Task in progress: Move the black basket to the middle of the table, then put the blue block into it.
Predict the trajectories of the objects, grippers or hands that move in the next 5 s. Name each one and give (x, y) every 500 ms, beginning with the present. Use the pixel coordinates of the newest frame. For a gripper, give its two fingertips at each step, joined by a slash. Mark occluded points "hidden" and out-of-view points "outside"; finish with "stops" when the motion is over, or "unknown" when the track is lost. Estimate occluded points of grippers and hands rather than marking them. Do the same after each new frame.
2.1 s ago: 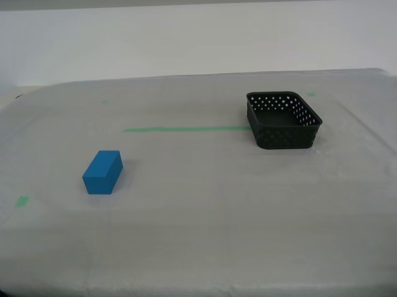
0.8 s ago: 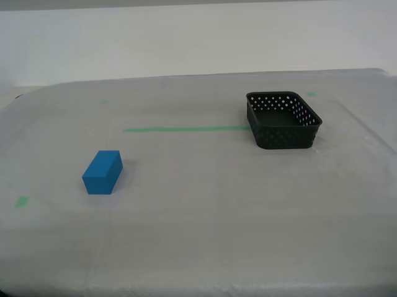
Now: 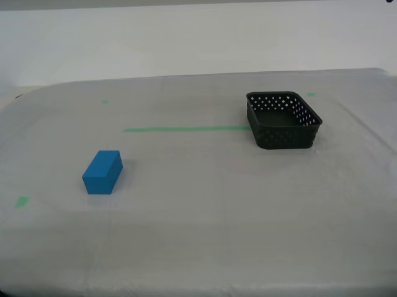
right gripper: (344, 0)/(389, 1) (318, 20)/(361, 24) (303, 45)/(342, 47) (294, 72)/(330, 73) (293, 83)/(328, 83) (293, 94)/(327, 92) (292, 104)/(324, 101) (290, 110)/(321, 107) (289, 115)/(317, 113) (289, 118)/(313, 115) (292, 114)/(307, 112)

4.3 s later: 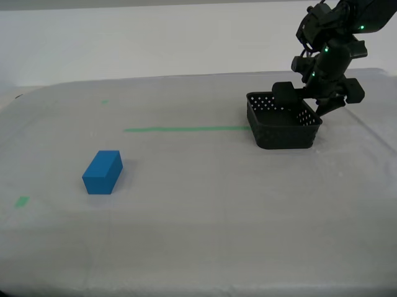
black perforated basket: (283, 120) (281, 117) (279, 115) (278, 104) (279, 81) (279, 58) (265, 48) (241, 48) (222, 53) (213, 66) (214, 82)
right gripper: (288, 119)/(315, 116) (291, 115)/(309, 113) (295, 112)/(304, 111) (297, 100)/(301, 100) (299, 78)/(303, 77) (301, 55)/(306, 55) (289, 44)/(293, 44) (268, 42)/(272, 42) (251, 46)/(255, 46) (242, 59)/(245, 59) (241, 76)/(245, 76)

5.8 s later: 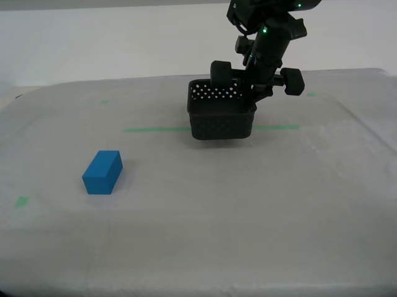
black perforated basket: (221, 109) (220, 112) (220, 114) (220, 117) (218, 122) stops
right gripper: (244, 107)/(247, 107) (243, 109)/(246, 109) (241, 110)/(245, 110) (242, 113)/(246, 113) (240, 118)/(244, 118) (233, 117)/(249, 116) (226, 116)/(254, 115) (222, 101)/(253, 101) (245, 80)/(280, 79) (268, 59)/(308, 58) (304, 46)/(348, 44)

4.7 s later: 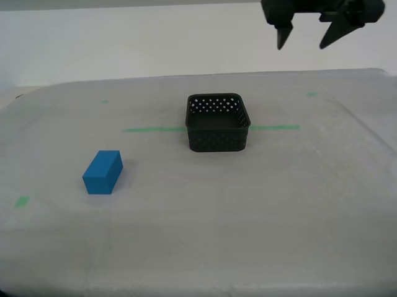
right gripper: (279, 50)/(321, 48) (325, 42)/(372, 41) (354, 43)/(396, 42) stops

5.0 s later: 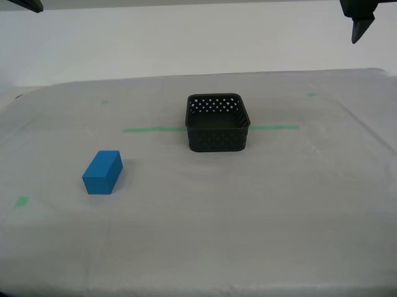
left gripper: (38, 12)/(42, 11) (55, 32)/(60, 30) (43, 41)/(69, 36) (22, 51)/(69, 43) (23, 63)/(81, 55) (45, 84)/(99, 81) (60, 114)/(111, 112) (69, 139)/(118, 135) (80, 156)/(126, 155) (86, 167)/(130, 166) (86, 172)/(130, 171)

